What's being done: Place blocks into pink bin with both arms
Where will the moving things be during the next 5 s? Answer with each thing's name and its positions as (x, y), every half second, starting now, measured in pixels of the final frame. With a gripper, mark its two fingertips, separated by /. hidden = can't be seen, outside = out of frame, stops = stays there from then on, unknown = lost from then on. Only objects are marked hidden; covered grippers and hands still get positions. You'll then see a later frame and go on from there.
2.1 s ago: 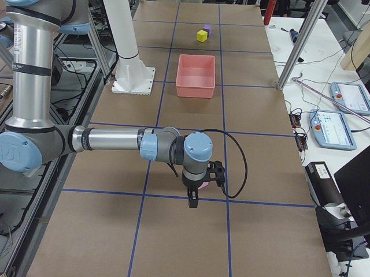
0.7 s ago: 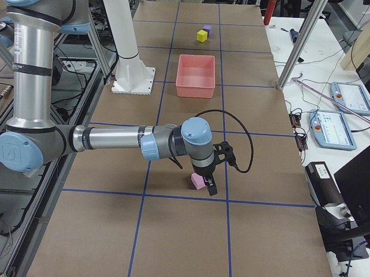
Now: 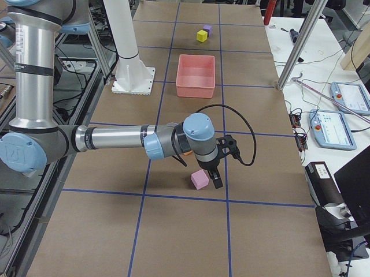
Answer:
purple block: (207, 31) (207, 31) (207, 31) (207, 31) (207, 31) (211, 27) (215, 23) (212, 30) (204, 44) (197, 56) (192, 62)
robot's left gripper: outside (212, 10)/(210, 15) (211, 23)/(208, 28) (210, 25)/(207, 30) (208, 28)/(206, 34) (208, 31)/(206, 35) (212, 26)/(210, 29) (221, 21)/(220, 24) (212, 39)/(212, 43) (196, 58)/(195, 63) (197, 48)/(195, 55)
robot's right gripper: (210, 166)/(218, 185) (210, 166)/(218, 185) (210, 167)/(218, 186) (210, 168)/(217, 187) (210, 168)/(217, 187) (210, 168)/(217, 187) (209, 168)/(217, 187) (210, 167)/(217, 186) (211, 161)/(216, 180) (211, 149)/(217, 166) (199, 140)/(206, 156)

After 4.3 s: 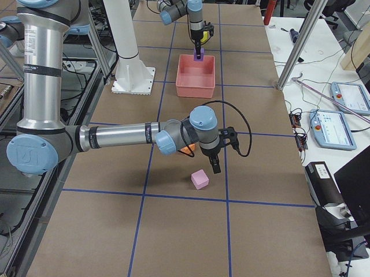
purple block: (198, 54) (194, 60) (189, 66) (185, 71) (185, 71) (185, 71) (185, 71) hidden hidden (185, 71) (185, 71)
orange block: (187, 147) (187, 147) (187, 147) (187, 147) (187, 146) (193, 133) (198, 120) (203, 99) (200, 82) (198, 72) (198, 77)
robot's left gripper: (199, 54)/(199, 59) (194, 54)/(193, 61) (207, 34)/(203, 41) (210, 29)/(206, 36) (210, 29)/(206, 36) (210, 29)/(206, 36) (213, 24)/(208, 31) (215, 18)/(209, 24) (213, 22)/(206, 27) (210, 23)/(203, 28) (207, 25)/(201, 30)
robot's right gripper: (212, 153)/(217, 171) (204, 142)/(211, 159) (192, 139)/(201, 154) (189, 135)/(196, 149) (184, 138)/(191, 151) (184, 142)/(190, 152) (194, 125)/(198, 133) (204, 89)/(205, 97) (200, 65)/(199, 73) (199, 61)/(196, 70) (200, 59)/(198, 69)

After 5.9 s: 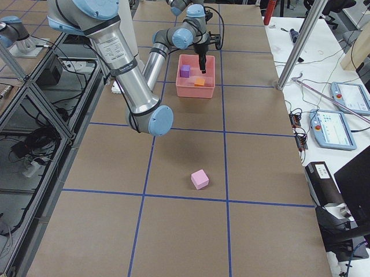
yellow block: hidden hidden hidden hidden hidden (205, 40) (206, 52) (206, 68) stops
robot's left gripper: (204, 32)/(198, 37) (204, 34)/(199, 39) (205, 36)/(201, 41) (205, 33)/(201, 36) (210, 28)/(207, 31) (208, 37)/(206, 41) (208, 45)/(206, 51) (208, 34)/(204, 41) stops
robot's right gripper: (204, 62)/(204, 73) (204, 63)/(204, 74) (207, 64)/(207, 75) (214, 71)/(216, 82) (216, 92)/(222, 105) (214, 116)/(222, 129) (211, 136)/(221, 150) (200, 153)/(209, 167) (199, 166)/(208, 181) (198, 167)/(206, 182) (197, 171)/(204, 186)

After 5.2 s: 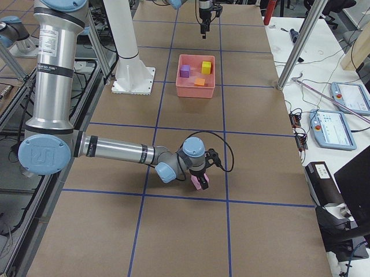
pink block: (199, 179) (205, 152) (211, 125) (216, 98) (209, 76) (201, 62) (197, 71) (197, 74) (197, 74) hidden hidden
robot's left gripper: (207, 33)/(204, 39) (207, 31)/(203, 38) (214, 18)/(209, 26) (218, 3)/(212, 10) outside/(211, 1) outside/(211, 1) outside/(211, 1) outside/(210, 1) outside outside outside
robot's right gripper: (196, 172)/(204, 186) (199, 171)/(204, 181) (213, 143)/(217, 153) (215, 95)/(216, 104) (208, 66)/(206, 73) (200, 57)/(198, 64) (198, 54)/(195, 63) (203, 53)/(201, 63) (216, 67)/(218, 78) (226, 92)/(232, 104) (222, 128)/(230, 143)

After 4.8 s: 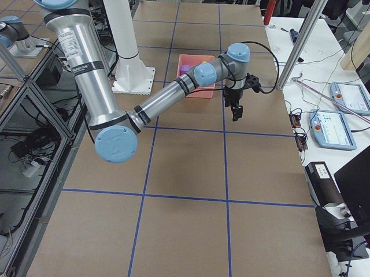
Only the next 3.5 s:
robot's right gripper: (227, 109)/(234, 122) (210, 147)/(217, 164) (191, 171)/(194, 191) (187, 175)/(189, 195) stops

